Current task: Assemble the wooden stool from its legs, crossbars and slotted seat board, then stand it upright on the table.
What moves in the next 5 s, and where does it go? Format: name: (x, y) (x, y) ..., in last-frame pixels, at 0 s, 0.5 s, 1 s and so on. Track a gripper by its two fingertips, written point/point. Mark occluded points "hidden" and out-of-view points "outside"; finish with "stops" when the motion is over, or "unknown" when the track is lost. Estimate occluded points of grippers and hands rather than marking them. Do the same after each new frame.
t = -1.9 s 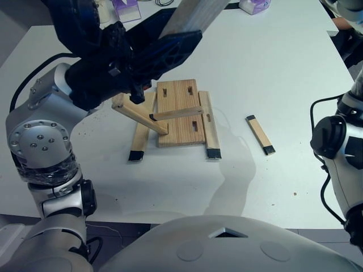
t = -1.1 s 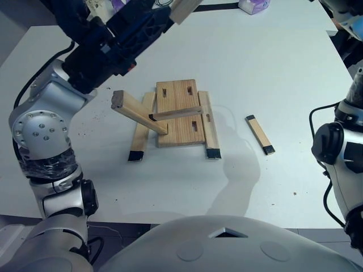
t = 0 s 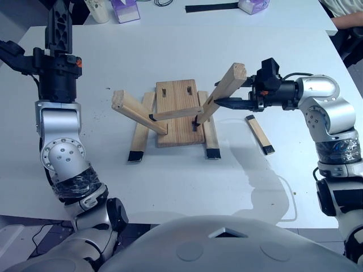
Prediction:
slotted wooden seat board: (179, 113) (177, 111) (171, 109) (170, 109) (169, 115) (166, 119) (164, 119) (162, 119) (163, 118) (167, 116) (167, 115)
wooden stool leg: (139, 113) (135, 111) (129, 108) (127, 109) (130, 120) (129, 125) (127, 124) (125, 122) (126, 117) (130, 112) (128, 112)
wooden stool leg: (222, 92) (220, 99) (216, 96) (211, 96) (213, 101) (210, 104) (204, 104) (198, 103) (198, 103) (204, 103) (203, 104)
short wooden crossbar: (176, 113) (173, 112) (166, 109) (165, 109) (168, 116) (167, 119) (165, 118) (163, 117) (164, 114) (168, 112) (167, 113)
wooden stool leg: (142, 127) (142, 127) (142, 127) (141, 127) (140, 127) (138, 128) (137, 128) stops
left gripper: (60, 0)/(62, 3) (74, 5)/(71, 12) (88, 4)/(83, 12) (83, 9)/(79, 18) (89, 27)/(85, 36) (96, 40)/(90, 49) (97, 42)/(89, 53) (98, 45)/(88, 56) (109, 43)/(95, 53) (119, 38)/(105, 47) (104, 38)/(89, 48)
right gripper: (214, 101)/(215, 84) (214, 107)/(214, 90) (211, 104)/(211, 88) (206, 105)/(205, 88) (209, 112)/(206, 94) (206, 115)/(203, 98) (200, 114)/(198, 97) (194, 114)/(193, 97) (194, 114)/(193, 97) (199, 114)/(197, 97) (198, 115)/(197, 98)

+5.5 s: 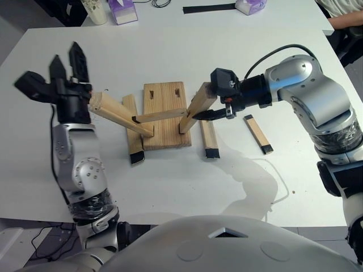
slotted wooden seat board: (166, 115) (166, 114) (168, 116) (163, 124) (163, 125) (161, 126) (155, 127) (153, 125) (162, 121) (171, 117) (170, 115)
wooden stool leg: (121, 115) (121, 114) (121, 116) (113, 130) (115, 134) (109, 134) (100, 133) (98, 125) (112, 120) (126, 114) (128, 111)
wooden stool leg: (198, 107) (199, 107) (200, 109) (196, 113) (199, 115) (192, 117) (180, 119) (178, 116) (189, 112) (200, 109) (200, 107)
short wooden crossbar: (160, 116) (161, 114) (162, 117) (157, 130) (159, 131) (153, 133) (145, 134) (143, 127) (155, 122) (166, 117) (166, 115)
wooden stool leg: (133, 129) (133, 129) (133, 129) (133, 129) (133, 129) (130, 129) (125, 130) stops
left gripper: (75, 41)/(57, 54) (161, 7)/(133, 2) (178, 85)/(173, 87) (168, 99)/(164, 101) (167, 93)/(163, 96) (170, 103)/(166, 105) (170, 100)/(166, 102) (155, 27)/(150, 32) (142, 60)/(137, 64) (128, 93)/(124, 96) (120, 105)/(115, 109)
right gripper: (192, 117)/(193, 100) (193, 117)/(193, 100) (193, 120)/(194, 102) (190, 126)/(190, 108) (191, 130)/(192, 112) (185, 131)/(186, 114) (174, 133)/(175, 115) (171, 128)/(173, 110) (182, 123)/(184, 106) (193, 119)/(194, 102) (193, 117)/(194, 101)

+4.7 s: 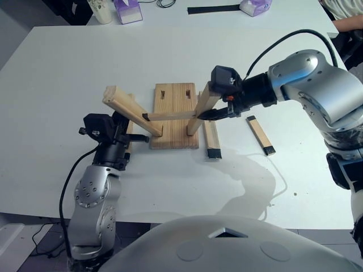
slotted wooden seat board: (175, 116) (168, 115) (172, 113) (180, 111) (181, 113) (181, 113) (181, 113) (182, 113) (183, 112) (180, 113) (180, 113)
wooden stool leg: (132, 112) (125, 110) (134, 109) (146, 109) (145, 110) (145, 110) (145, 110) (147, 109) (149, 108) (141, 108) (140, 108)
wooden stool leg: (204, 108) (197, 107) (203, 103) (213, 99) (214, 104) (214, 104) (214, 104) (215, 102) (216, 101) (209, 105) (208, 107)
short wooden crossbar: (170, 116) (164, 115) (170, 113) (180, 110) (180, 113) (180, 113) (180, 113) (182, 112) (183, 111) (177, 113) (175, 113)
left gripper: (123, 107)/(119, 109) (118, 105)/(113, 108) (127, 104)/(121, 107) (140, 104)/(131, 107) (108, 75)/(96, 75) (117, 107)/(112, 108) (120, 103)/(117, 105) (130, 103)/(127, 105) (140, 104)/(136, 106) (100, 93)/(97, 95) (96, 18)/(90, 18)
right gripper: (197, 117)/(199, 101) (190, 117)/(191, 100) (192, 111)/(196, 90) (196, 104)/(204, 78) (217, 72)/(229, 48) (233, 93)/(246, 86) (230, 97)/(234, 95) (227, 96)/(231, 94) (225, 96)/(229, 93) (242, 71)/(245, 69) (220, 13)/(225, 13)

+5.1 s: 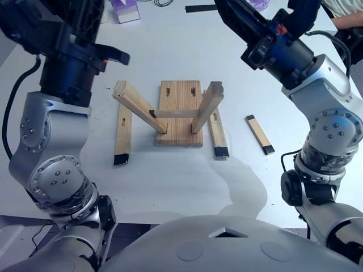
slotted wooden seat board: (180, 113) (180, 113) (180, 113) (180, 114) (183, 114) (184, 120) (187, 135) (187, 138) (187, 138) (185, 139) (184, 135)
wooden stool leg: (140, 108) (140, 108) (141, 107) (140, 106) (138, 104) (134, 96) (133, 100) (133, 101) (133, 101) (130, 103) (137, 92)
wooden stool leg: (208, 107) (208, 107) (209, 106) (208, 106) (205, 111) (184, 123) (161, 148) (157, 153) (157, 153) (154, 156) (145, 141)
short wooden crossbar: (175, 113) (175, 113) (176, 113) (175, 113) (173, 114) (163, 114) (152, 123) (150, 125) (150, 125) (147, 127) (146, 118)
wooden stool leg: (216, 124) (216, 124) (216, 124) (215, 124) (215, 124) (215, 127) (227, 143) (230, 147) stops
short wooden crossbar: (260, 135) (260, 135) (260, 135) (260, 135) (260, 135) (260, 135) hidden (274, 152) stops
left gripper: (98, 0)/(91, 0) (111, 6)/(104, 7) (130, 31)/(126, 33) outside outside (157, 125)/(155, 124) (151, 104)/(149, 103) (130, 109)/(127, 108) (151, 165)/(148, 163) (170, 182)/(168, 180) (170, 171)/(167, 169)
right gripper: (213, 0)/(219, 0) (191, 12)/(196, 11) (170, 60)/(172, 57) outside outside (180, 120)/(180, 117) (163, 133)/(165, 130) (214, 97)/(215, 95) (224, 106)/(225, 104) (218, 115)/(220, 113) (216, 115)/(217, 113)

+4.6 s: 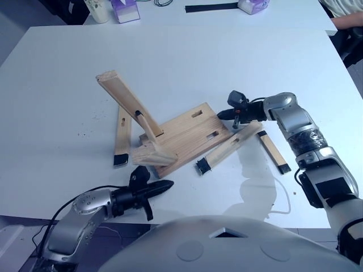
slotted wooden seat board: (185, 139) (183, 134) (182, 129) (181, 125) (189, 117) (194, 122) (194, 121) stops
wooden stool leg: (129, 103) (139, 89) (149, 75) (163, 62) (198, 53) (238, 71) (227, 64) (224, 62) stops
wooden stool leg: (153, 156) (143, 137) (132, 117) (126, 95) (149, 65) (188, 57) (174, 59) (171, 58) stops
short wooden crossbar: (146, 128) (146, 115) (146, 102) (148, 88) (175, 66) (211, 72) (200, 70) (197, 68) stops
wooden stool leg: (230, 147) (231, 148) (231, 149) (231, 150) (231, 150) (226, 156) (232, 148) (234, 144) stops
short wooden crossbar: (274, 152) (274, 152) (274, 152) (274, 152) (274, 152) (274, 152) (274, 152) (274, 152) (274, 152) (282, 165) (287, 171)
left gripper: (174, 183)/(171, 181) (169, 167)/(166, 166) (164, 152)/(162, 150) (159, 136)/(157, 134) (167, 120)/(164, 118) (174, 113)/(172, 111) (171, 126)/(169, 124) (169, 122)/(167, 121) (119, 104)/(116, 106) (107, 133)/(104, 135) (91, 142)/(88, 144)
right gripper: (217, 116)/(218, 114) (215, 115)/(217, 112) (214, 113)/(215, 111) (214, 114)/(215, 112) (217, 124)/(219, 122) (209, 142)/(211, 140) (215, 135)/(217, 132) (215, 124)/(217, 122) (258, 105)/(260, 103) (272, 141)/(283, 138) (281, 143)/(291, 135)

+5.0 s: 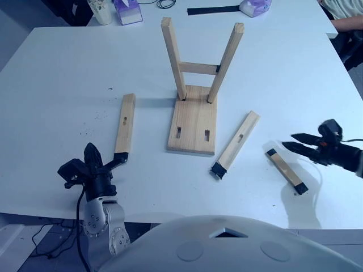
short wooden crossbar: (287, 171) (285, 171) (282, 168) (273, 157) (272, 154) (278, 149) (275, 144) hidden hidden hidden hidden
left gripper: (91, 142)/(88, 144) (85, 153)/(82, 155) (87, 154)/(85, 156) (93, 149)/(90, 152) (94, 145)/(91, 147) (94, 144)/(91, 146) (91, 143)/(89, 145) outside outside outside outside
right gripper: (281, 143)/(291, 135) (290, 166)/(295, 156) (289, 187)/(293, 175) (269, 166)/(278, 157) (267, 156)/(277, 149) (282, 156)/(290, 148) (285, 154)/(290, 148) outside outside outside outside

